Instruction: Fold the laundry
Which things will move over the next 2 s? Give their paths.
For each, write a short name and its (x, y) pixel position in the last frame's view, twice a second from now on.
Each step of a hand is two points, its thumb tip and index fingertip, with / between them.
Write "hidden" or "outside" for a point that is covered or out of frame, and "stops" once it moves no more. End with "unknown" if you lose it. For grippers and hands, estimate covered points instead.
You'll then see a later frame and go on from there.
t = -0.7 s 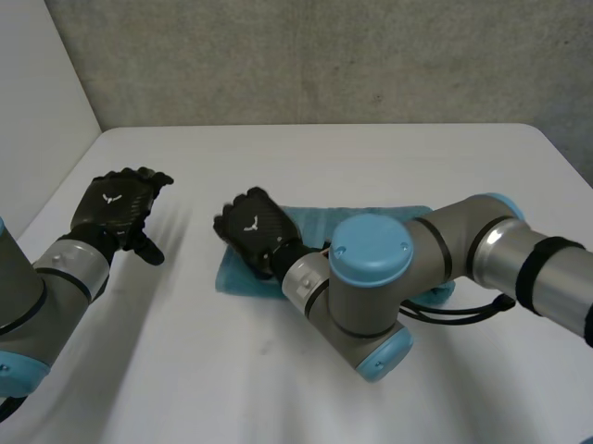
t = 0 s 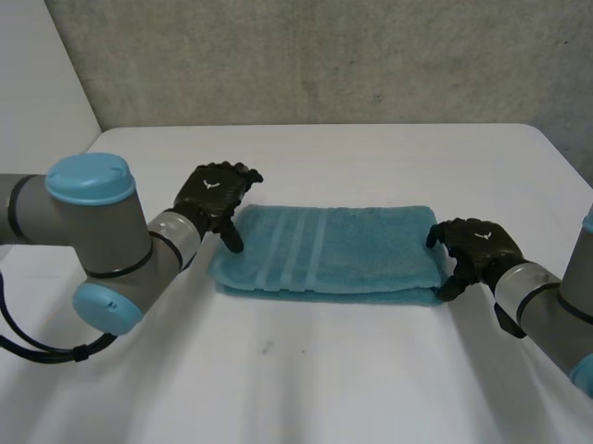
teal towel: (330, 253) (303, 249) (277, 245) (271, 249) (270, 255)
left hand: (237, 248)/(260, 179) (212, 253)/(231, 182) (187, 257)/(202, 184) (213, 222)/(227, 146) (229, 272)/(246, 206)
right hand: (442, 295)/(430, 243) (365, 264)/(348, 217) (288, 233)/(267, 190) (296, 237)/(276, 168) (314, 262)/(305, 198)

